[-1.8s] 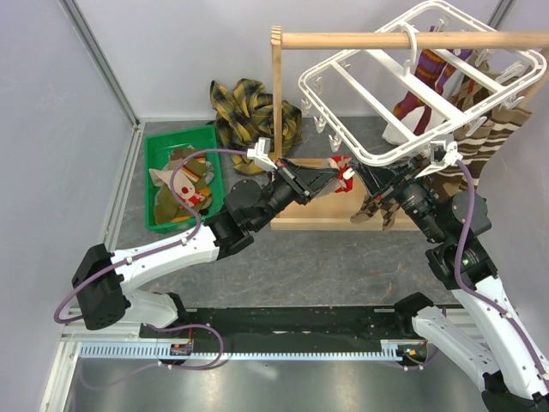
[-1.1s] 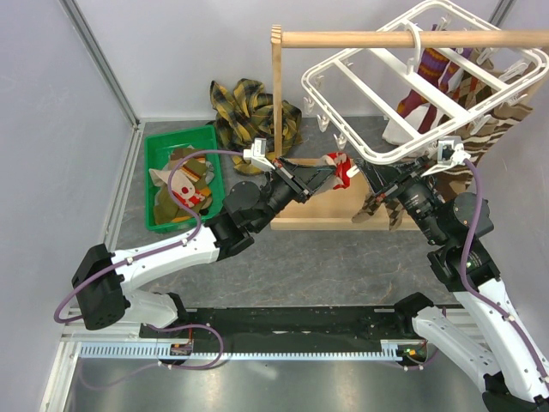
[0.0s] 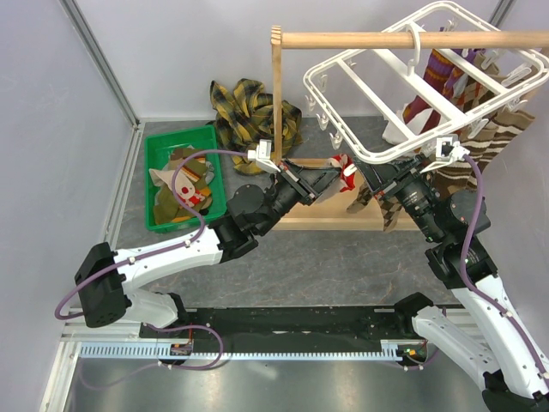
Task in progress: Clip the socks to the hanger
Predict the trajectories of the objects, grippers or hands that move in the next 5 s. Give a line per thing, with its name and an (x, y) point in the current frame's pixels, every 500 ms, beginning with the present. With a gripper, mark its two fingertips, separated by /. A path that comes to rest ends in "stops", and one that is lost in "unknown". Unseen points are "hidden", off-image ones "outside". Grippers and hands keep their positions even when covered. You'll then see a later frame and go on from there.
white plastic clip hanger: (427, 82) (428, 82) (421, 78) (410, 72) (411, 73) (411, 73) (411, 73) (411, 73) (411, 73) (414, 74) (421, 76)
beige sock with red cuff: (336, 178) (338, 178) (336, 178) (338, 179) (352, 186) (348, 189) (352, 189) (356, 185) (351, 186) (361, 188) (362, 192)
robot's left gripper: (341, 168)/(341, 168) (343, 167)/(343, 167) (344, 169)/(345, 168) (330, 167)/(340, 166) (312, 154)/(332, 166) (322, 138)/(343, 153) (328, 129)/(348, 145) (335, 125)/(353, 141) (341, 126)/(353, 136) (348, 131)/(350, 133) (362, 146)/(364, 149)
robot's right gripper: (358, 156)/(358, 156) (359, 155)/(359, 155) (353, 159)/(364, 157) (356, 160)/(378, 158) (365, 162)/(392, 160) (367, 163)/(395, 160) (367, 164)/(396, 160) (367, 164)/(396, 160) (367, 164)/(396, 160) (369, 165)/(399, 162) (377, 170)/(408, 164)

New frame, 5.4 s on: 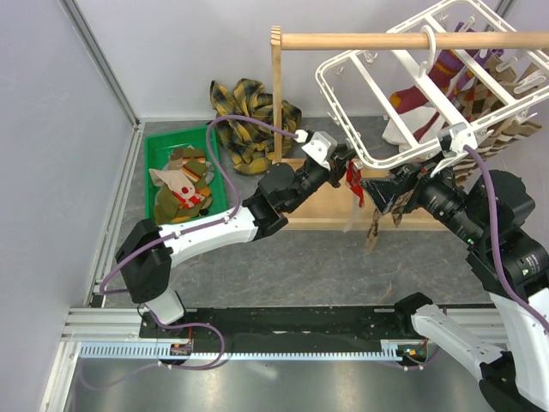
white plastic clip hanger: (435, 79) (425, 76) (405, 72) (406, 73) (398, 69) (386, 67) (386, 69) (387, 69) (388, 69) (390, 70) (394, 70)
beige sock with red cuff: (354, 193) (357, 193) (355, 193) (364, 201) (370, 197) (382, 200) (387, 201) (389, 202) (387, 198) (385, 198) (391, 200)
robot's left gripper: (356, 147)/(359, 149) (347, 152)/(350, 154) (346, 153)/(348, 156) (349, 157)/(351, 159) (353, 162)/(355, 165) (358, 166)/(361, 169) (367, 167)/(370, 170) (368, 168)/(370, 171) (368, 168)/(370, 171) (364, 170)/(374, 181) (308, 173)/(330, 190)
robot's right gripper: (363, 179)/(390, 166) (363, 190)/(391, 177) (367, 205)/(394, 189) (350, 197)/(371, 179) (343, 174)/(366, 165) (351, 163)/(373, 160) (359, 158)/(373, 157) (361, 156)/(375, 156) (366, 155)/(373, 155) (373, 154)/(373, 154) (375, 152)/(375, 152)

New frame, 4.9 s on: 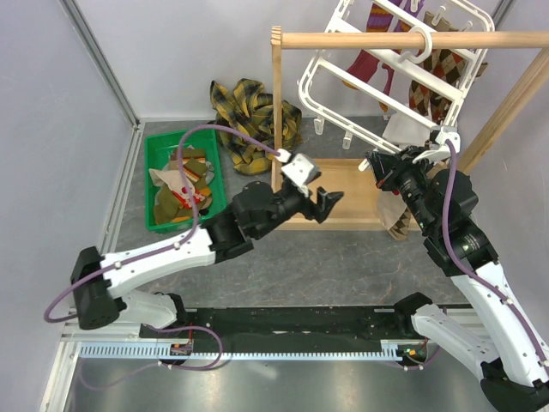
beige sock with red cuff: (178, 186) (178, 186) (178, 186) (178, 187) (180, 188) (181, 186) (184, 178) (214, 160) (252, 188) (305, 183) (333, 174)
robot's left gripper: (322, 173)/(342, 191) (215, 181)/(239, 188) (189, 184)/(205, 188) (184, 187)/(193, 189) (190, 197)/(193, 198) (191, 183)/(191, 183) (194, 173)/(194, 173) (205, 157)/(205, 157) (258, 173)/(258, 173) (309, 173)/(309, 173) (334, 161)/(334, 161)

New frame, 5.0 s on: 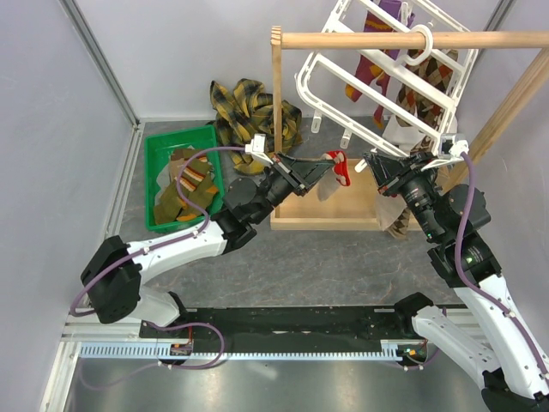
white plastic clip hanger: (386, 68) (385, 68) (385, 68) (385, 68) (386, 68) (386, 68) (387, 71) (393, 77) (392, 88) (395, 89) (395, 91)
beige sock with red cuff: (391, 202) (389, 203) (392, 203) (390, 202) (391, 203) (393, 203) (394, 204) (415, 204) (414, 202) (429, 198) (424, 203)
beige sock with red cuff: (333, 174) (340, 175) (341, 174) (341, 175) (344, 175) (348, 176) (349, 175) (355, 179) (395, 184) (375, 180) (383, 194)
robot's left gripper: (333, 161)/(333, 161) (341, 161)/(341, 161) (341, 159)/(341, 159) (344, 160)/(344, 160) (347, 162)/(347, 162) (350, 160)/(350, 160) (352, 161)/(352, 161) (352, 162)/(352, 162) (351, 162)/(353, 161) (346, 164)/(354, 161) (326, 162)/(343, 162)
robot's right gripper: (370, 152)/(370, 152) (371, 152)/(371, 152) (371, 152)/(371, 152) (371, 152)/(371, 152) (370, 152)/(370, 152) (370, 152)/(370, 152) (366, 155)/(376, 153) (365, 161)/(388, 156) (379, 173)/(410, 162) (393, 175)/(428, 165) (411, 172)/(449, 163)

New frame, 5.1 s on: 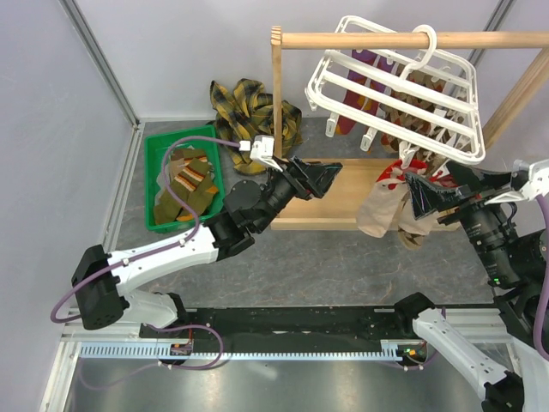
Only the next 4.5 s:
beige sock with red cuff: (423, 204) (420, 200) (419, 199) (419, 202) (417, 202) (412, 205) (392, 198) (383, 196) (386, 201) (383, 201)
beige sock with red cuff: (385, 197) (390, 185) (382, 185) (375, 188) (383, 185) (380, 184) (366, 181) (357, 175) stops
robot's left gripper: (321, 162)/(339, 163) (281, 162)/(302, 165) (241, 162)/(264, 169) (217, 167)/(243, 173) (198, 163)/(226, 167) (186, 163)/(214, 165) (146, 179)/(178, 176) (112, 211)/(142, 201) (116, 218)/(146, 205) (120, 218)/(150, 205)
robot's right gripper: (411, 170)/(449, 161) (395, 171)/(431, 157) (399, 188)/(435, 178) (417, 186)/(458, 184) (433, 185)/(477, 186) (455, 191)/(498, 200) (469, 200)/(511, 214) (476, 212)/(517, 226) (473, 220)/(511, 236) (469, 218)/(506, 234)

